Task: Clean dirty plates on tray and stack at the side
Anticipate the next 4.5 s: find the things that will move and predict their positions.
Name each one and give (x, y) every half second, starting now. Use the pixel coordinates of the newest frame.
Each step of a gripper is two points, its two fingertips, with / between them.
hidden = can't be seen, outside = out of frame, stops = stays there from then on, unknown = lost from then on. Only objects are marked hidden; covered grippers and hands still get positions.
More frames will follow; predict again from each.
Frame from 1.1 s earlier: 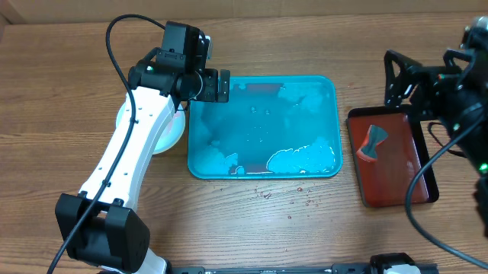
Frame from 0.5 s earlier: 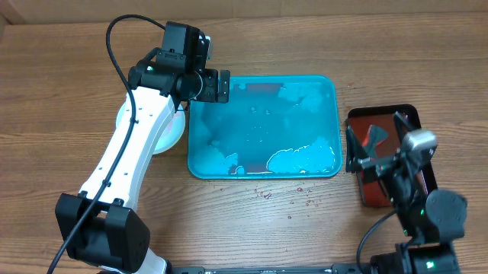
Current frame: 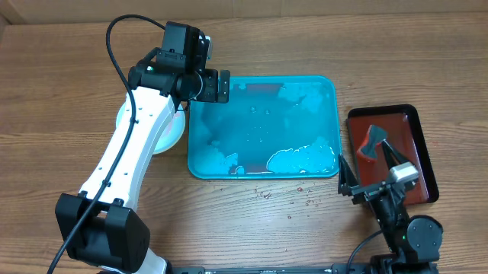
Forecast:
robot's left gripper: (188, 85)/(226, 87) (188, 85)/(226, 87) (188, 85)/(226, 87) (187, 85)/(225, 87) (170, 79)/(210, 84) (147, 138)/(187, 142) (136, 156)/(177, 157) (128, 162)/(171, 160) stops
robot's right gripper: (340, 155)/(380, 142) (337, 162)/(375, 150) stops

